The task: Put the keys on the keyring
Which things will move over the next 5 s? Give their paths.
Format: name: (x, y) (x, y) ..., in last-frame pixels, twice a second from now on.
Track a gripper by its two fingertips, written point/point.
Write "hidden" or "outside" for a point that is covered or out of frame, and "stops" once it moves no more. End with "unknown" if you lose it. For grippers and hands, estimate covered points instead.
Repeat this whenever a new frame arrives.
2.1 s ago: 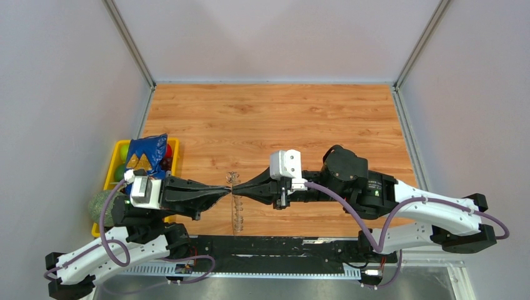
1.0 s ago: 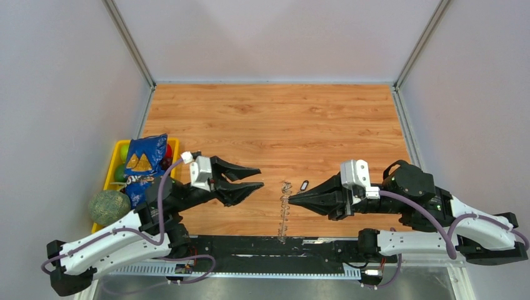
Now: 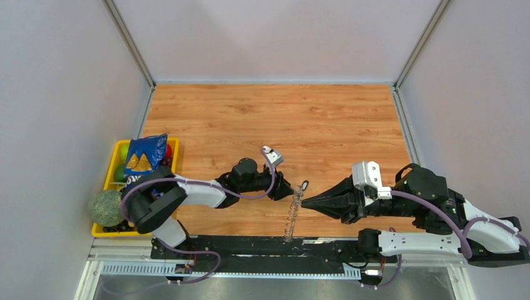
large metal keyring with small loops: (293, 215) (299, 218) (300, 219) (299, 219) (298, 218) (296, 218) (292, 216) (278, 215) (270, 214) (261, 210) (252, 206)
key with black tag: (304, 186) (304, 186) (304, 186) (303, 187) (301, 189) (297, 188) (280, 171) (264, 173) (254, 177) (248, 180) (244, 183)
robot's left gripper: (290, 185)/(295, 191) (301, 182)/(305, 188) (300, 186)/(304, 191) (300, 191)/(301, 193) (301, 193)/(301, 193) (299, 184)/(299, 184) (278, 165)/(278, 165) (260, 165)/(260, 165) (248, 169)/(248, 169) (244, 173)/(244, 173) (239, 175)/(239, 175)
robot's right gripper: (301, 204)/(301, 204) (306, 204)/(306, 204) (306, 204)/(306, 204) (302, 206)/(302, 206) (301, 206)/(301, 206) (301, 206)/(301, 206) (296, 204)/(296, 204) (282, 205)/(282, 205) (272, 203)/(272, 203) (260, 192)/(260, 192) (252, 188)/(252, 188)

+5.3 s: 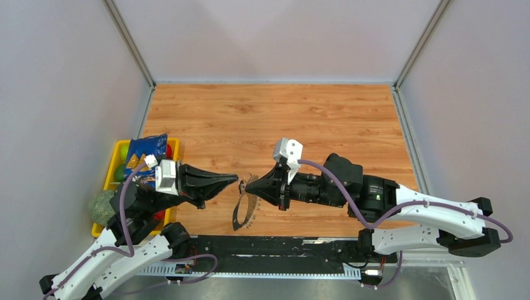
large metal keyring with small loops: (245, 204) (243, 203) (243, 195) (240, 195) (245, 206) (253, 209) (254, 210) (255, 213) (257, 212) (251, 211) (251, 212)
key with black tag: (242, 185) (237, 183) (236, 185) (235, 186) hidden (228, 200) (228, 200) (228, 200) hidden hidden hidden
robot's left gripper: (238, 176)/(238, 176) (233, 178)/(233, 178) (231, 181)/(231, 181) (232, 181)/(232, 181) (232, 181)/(232, 181) (234, 179)/(234, 179) (245, 179)/(245, 196) (250, 188)/(248, 203) (250, 195)/(249, 200) stops
robot's right gripper: (247, 187)/(247, 187) (244, 183)/(244, 183) (244, 177)/(244, 177) (246, 179)/(246, 179) (245, 188)/(245, 188) (254, 195)/(254, 195) (259, 198)/(259, 198) (255, 200)/(255, 200) (255, 199)/(255, 199) (255, 198)/(255, 198) (259, 201)/(259, 195)

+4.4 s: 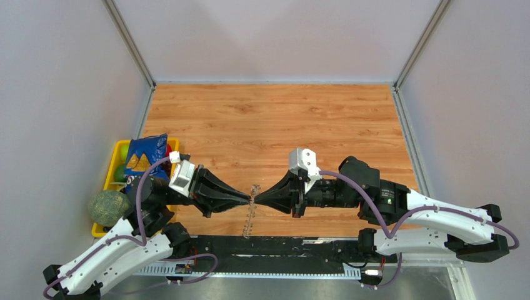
large metal keyring with small loops: (251, 211) (252, 211) (249, 213) (247, 216) (249, 215) (252, 212) (259, 209) (273, 207) (272, 207) (273, 209) (276, 211)
robot's left gripper: (251, 197)/(250, 199) (251, 199)/(251, 199) (247, 197)/(247, 197) (248, 199)/(248, 199) (247, 199)/(247, 199) (246, 199)/(246, 199) (239, 188)/(238, 205) (250, 173)/(255, 183) (235, 186)/(245, 187) (219, 195)/(229, 193) (217, 199)/(226, 198)
robot's right gripper: (255, 199)/(255, 199) (255, 199)/(256, 199) (257, 202)/(257, 192) (250, 206)/(251, 197) (250, 204)/(250, 200) (249, 201)/(249, 201) (258, 198)/(258, 198) (273, 194)/(273, 194) (276, 195)/(276, 195) (280, 199)/(280, 199) (280, 201)/(280, 201)

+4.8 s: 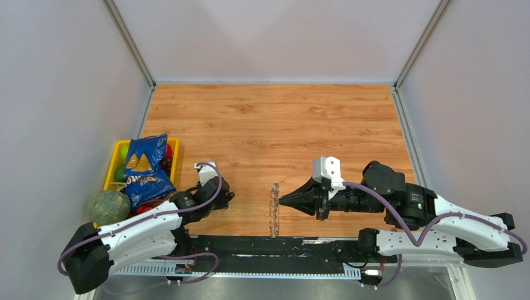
large metal keyring with small loops: (274, 211) (279, 212) (282, 213) (277, 212) (275, 213) (274, 217) (265, 222) (260, 216) (255, 212) (250, 209) (245, 208)
key with black tag: (229, 200) (230, 201) (231, 203) (229, 206) (230, 200) (237, 193) (245, 188) (247, 192) (246, 194) (242, 194) (240, 196)
robot's left gripper: (217, 197)/(226, 196) (218, 201)/(227, 200) (222, 200)/(224, 199) (222, 199)/(222, 199) (223, 196)/(223, 196) (234, 188)/(234, 188) (244, 180)/(244, 180) (246, 182)/(246, 182) (242, 184)/(242, 184) (239, 186)/(239, 186) (237, 188)/(237, 188)
robot's right gripper: (280, 201)/(280, 201) (282, 202)/(282, 202) (282, 202)/(282, 202) (279, 203)/(279, 203) (277, 204)/(277, 204) (276, 206)/(276, 206) (266, 215)/(266, 215) (257, 210)/(257, 210) (254, 200)/(254, 200) (248, 198)/(248, 198) (245, 194)/(245, 194)

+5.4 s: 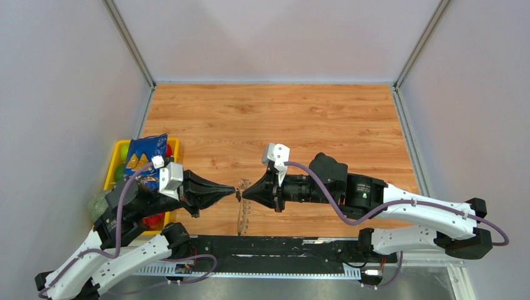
large metal keyring with small loops: (243, 207) (241, 204) (247, 204) (265, 197) (269, 195) (272, 193) (271, 198) (276, 202) stops
key with black tag: (238, 196) (236, 218) (218, 250) stops
robot's left gripper: (235, 189)/(235, 189) (235, 190)/(235, 190) (234, 188)/(234, 188) (244, 184)/(248, 187) (237, 193)/(244, 195) (233, 215)/(240, 215) (223, 235)/(232, 237) (212, 244)/(216, 244) (214, 252)/(216, 252) stops
robot's right gripper: (243, 193)/(243, 193) (241, 188)/(241, 188) (247, 187)/(247, 187) (265, 183)/(265, 183) (276, 180)/(276, 180) (282, 175)/(282, 175) (278, 186)/(278, 186) (279, 191)/(279, 191) stops

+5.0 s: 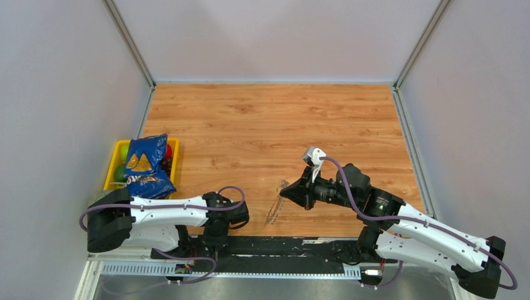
large metal keyring with small loops: (277, 203) (280, 201) (285, 197) (293, 187) (302, 183) (310, 178) (310, 180) (313, 181) (312, 183) stops
key with black tag: (216, 253) (227, 235) (264, 182) (275, 167) (275, 167) (275, 167) (275, 169) (277, 168) (278, 168) (269, 179) (258, 183)
robot's left gripper: (214, 249)/(216, 249) (234, 225)/(236, 225) (259, 165)/(261, 166) (264, 161)/(273, 164) (275, 156)/(285, 160) (277, 155)/(288, 158) (277, 163)/(287, 166) (279, 162)/(287, 165) (282, 161)/(282, 161) (268, 177)/(268, 177) (256, 171)/(261, 173)
robot's right gripper: (281, 193)/(281, 193) (284, 191)/(284, 191) (288, 190)/(288, 190) (305, 166)/(305, 166) (315, 164)/(315, 164) (317, 165)/(317, 165) (318, 166)/(318, 166) (321, 168)/(321, 168) (320, 169)/(320, 169) stops

